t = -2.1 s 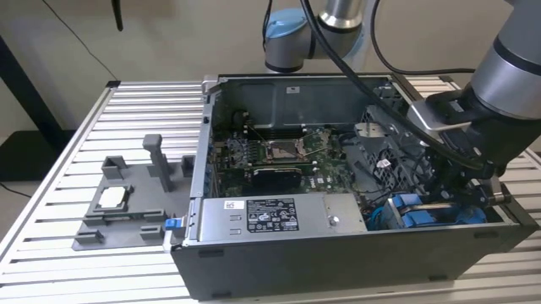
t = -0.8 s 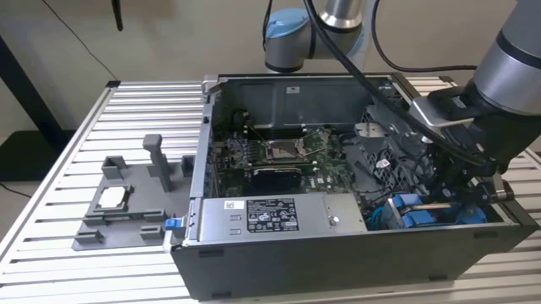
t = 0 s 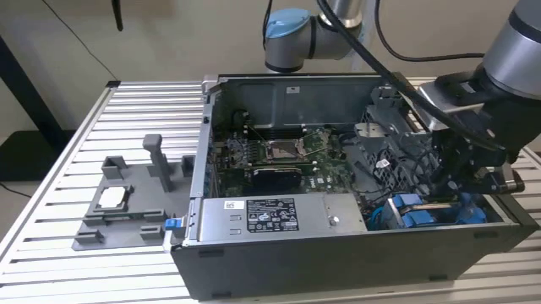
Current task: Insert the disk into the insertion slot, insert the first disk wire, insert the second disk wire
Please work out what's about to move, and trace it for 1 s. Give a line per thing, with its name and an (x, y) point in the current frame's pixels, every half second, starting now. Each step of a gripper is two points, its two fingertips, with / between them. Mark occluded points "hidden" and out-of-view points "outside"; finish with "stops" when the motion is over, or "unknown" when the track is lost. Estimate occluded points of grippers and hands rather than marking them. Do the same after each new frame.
gripper: (437, 181)/(442, 189) (443, 172)/(448, 181) (445, 168)/(451, 177)

